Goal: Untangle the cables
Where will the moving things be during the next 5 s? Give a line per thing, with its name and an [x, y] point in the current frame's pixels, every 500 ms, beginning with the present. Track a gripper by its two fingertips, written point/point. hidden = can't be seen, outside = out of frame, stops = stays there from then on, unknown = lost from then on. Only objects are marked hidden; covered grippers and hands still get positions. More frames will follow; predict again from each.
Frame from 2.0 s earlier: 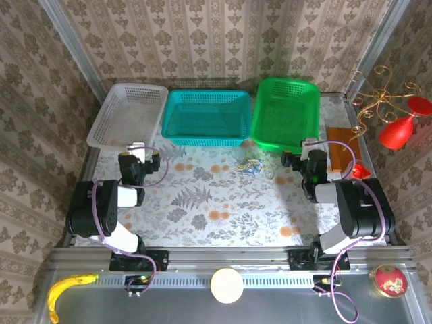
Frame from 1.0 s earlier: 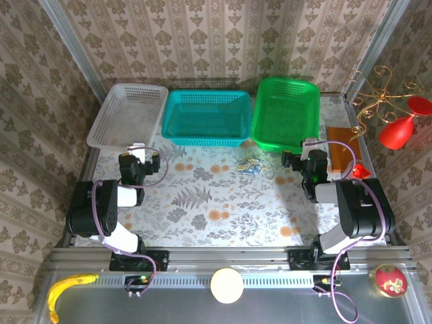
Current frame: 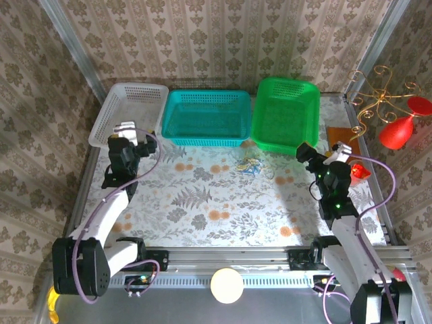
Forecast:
tangled multicolored cable bundle: [251, 167] [251, 167] [251, 167] [251, 167] [251, 167] [251, 167] [232, 173] [230, 173] [230, 173] [229, 176] [225, 181]
thin yellow cable: [251, 165] [251, 165] [251, 165] [251, 165] [251, 165] [251, 165] [231, 173] [228, 173] [228, 173] [228, 175] [226, 180]
thin white cable: [256, 167] [256, 167] [256, 167] [256, 167] hidden hidden hidden [232, 173] [232, 173] [232, 173] hidden
robot's left gripper: [122, 134]/[148, 131] [156, 139]/[181, 139] [184, 148]/[206, 149] [191, 136]/[212, 136] [187, 141]/[208, 141] [191, 154]/[212, 155] [187, 151]/[208, 152] [175, 152]/[197, 152] [175, 156]/[198, 156] [176, 157]/[198, 156] [176, 163]/[198, 162]
robot's right gripper: [305, 143]/[325, 152] [266, 151]/[281, 157] [261, 158]/[278, 165] [264, 145]/[282, 152] [267, 161]/[284, 167] [251, 164]/[268, 169] [214, 177]/[229, 175] [227, 174]/[242, 174] [229, 189]/[240, 190] [224, 191]/[225, 191] [218, 161]/[219, 161]

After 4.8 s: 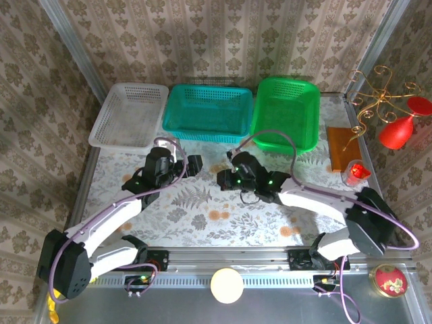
tangled multicolored cable bundle: [227, 179] [222, 185] stops
thin yellow cable: [227, 178] [224, 182] [223, 183] [223, 183] [223, 183] [223, 183] [223, 183] [223, 183] [223, 183] [223, 179] [218, 177]
robot's left gripper: [176, 158]/[198, 157] [178, 167]/[199, 168] [180, 164]/[201, 165] [182, 163]/[202, 163] [183, 162]/[203, 162] [183, 162]/[202, 161] [169, 168]/[187, 161] [178, 173]/[196, 169] [183, 173]/[202, 171] [193, 171]/[212, 177] [203, 167]/[222, 178]
robot's right gripper: [219, 177]/[219, 177] [221, 159]/[222, 159] [229, 151]/[229, 152] [263, 118]/[264, 118] [268, 120]/[278, 123] [250, 121]/[261, 123] [230, 171]/[240, 170] [229, 177]/[237, 177] [230, 171]/[233, 172] [226, 164]/[226, 164] [219, 165]/[219, 165]

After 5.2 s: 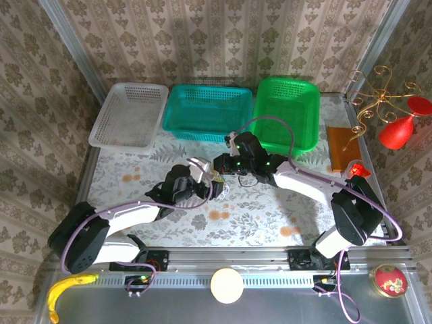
tangled multicolored cable bundle: [219, 189] [216, 190] [213, 190] [210, 191] stops
thin yellow cable: [215, 178] [211, 177] [206, 153] [200, 129] hidden hidden hidden hidden [277, 126] stops
thin white cable: [221, 188] [217, 189] [213, 188] [209, 188] stops
robot's left gripper: [205, 170]/[222, 181] [204, 170]/[217, 176] [206, 177]/[211, 179] [204, 181]/[208, 182] [193, 168]/[211, 174] [185, 163]/[205, 168] [185, 162]/[206, 165] [186, 160]/[206, 162] [171, 169]/[188, 161] [181, 170]/[199, 167] [195, 172]/[209, 173]
robot's right gripper: [213, 165]/[214, 165] [206, 164]/[207, 164] [200, 138]/[200, 138] [211, 111]/[212, 111] [245, 97]/[246, 97] [271, 96]/[272, 96] [270, 99]/[283, 102] [256, 106]/[268, 109] [226, 161]/[237, 161] [218, 181]/[227, 182] [223, 186]/[232, 187]

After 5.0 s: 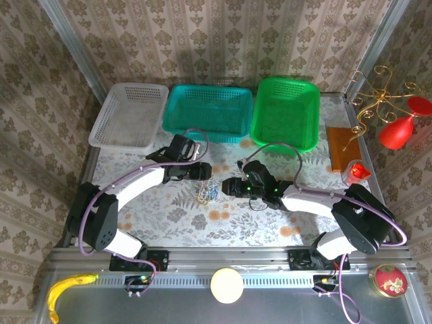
tangled multicolored cable bundle: [209, 192] [208, 192] [207, 191] [206, 189] [205, 188] [208, 189] [210, 192] [209, 195] [209, 198] [213, 201] [213, 200]
thin white cable: [206, 187] [206, 187] [206, 182] [206, 177] [206, 171] [206, 172] [207, 173] [210, 166] [213, 159] [210, 156] [208, 157]
robot's left gripper: [195, 172]/[209, 173] [200, 173]/[206, 174] [204, 170]/[205, 170] [205, 163]/[205, 163] [204, 153]/[204, 153] [201, 147]/[201, 147] [202, 155]/[202, 155] [206, 153]/[206, 153] [210, 138]/[210, 138] [202, 129]/[202, 129] [195, 138]/[196, 138]
robot's right gripper: [223, 186]/[232, 187] [220, 186]/[229, 186] [208, 183]/[217, 183] [211, 187]/[217, 188] [213, 187]/[218, 188] [213, 187]/[219, 188] [218, 177]/[229, 176] [202, 180]/[213, 175] [206, 181]/[209, 180] [210, 188]/[219, 186] [212, 180]/[223, 178]

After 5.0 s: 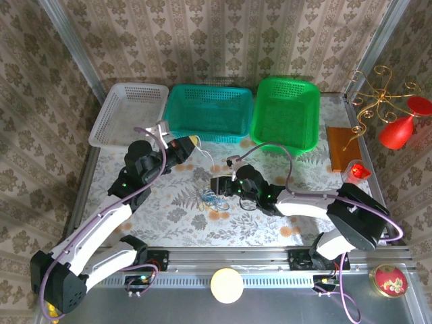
thin white cable: [208, 157] [205, 159] [204, 161] [204, 161] [204, 161] [206, 160] [220, 133] [216, 134] [206, 144] [207, 138] [210, 128]
robot's left gripper: [195, 138]/[195, 138] [190, 139]/[190, 139] [189, 140]/[189, 140] [189, 142]/[189, 142] [189, 142]/[189, 142] [189, 142]/[190, 142] [187, 154]/[193, 152] [185, 159]/[199, 161] [193, 151]/[207, 157] [202, 149]/[216, 157] [212, 159]/[212, 159]
robot's right gripper: [212, 180]/[223, 178] [227, 181]/[238, 179] [230, 178]/[240, 175] [217, 176]/[228, 170] [202, 180]/[212, 172] [207, 181]/[208, 181] [216, 138]/[217, 137] [210, 137]/[211, 136] [201, 142]/[201, 141] [194, 142]/[194, 141] [193, 130]/[194, 130]

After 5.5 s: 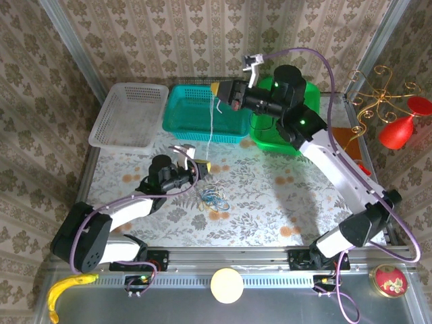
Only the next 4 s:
robot's left gripper: [209, 163]/[210, 164] [186, 152]/[204, 157] [165, 155]/[184, 155] [167, 157]/[186, 154] [172, 160]/[190, 157] [179, 166]/[197, 163] [186, 172]/[204, 170] stops
robot's right gripper: [213, 86]/[213, 86] [201, 54]/[201, 54] [194, 68]/[195, 68] [196, 99]/[206, 100] [204, 105]/[215, 105] [223, 169]/[233, 167] [222, 186]/[228, 186] [220, 189]/[224, 188] [222, 193]/[227, 193]

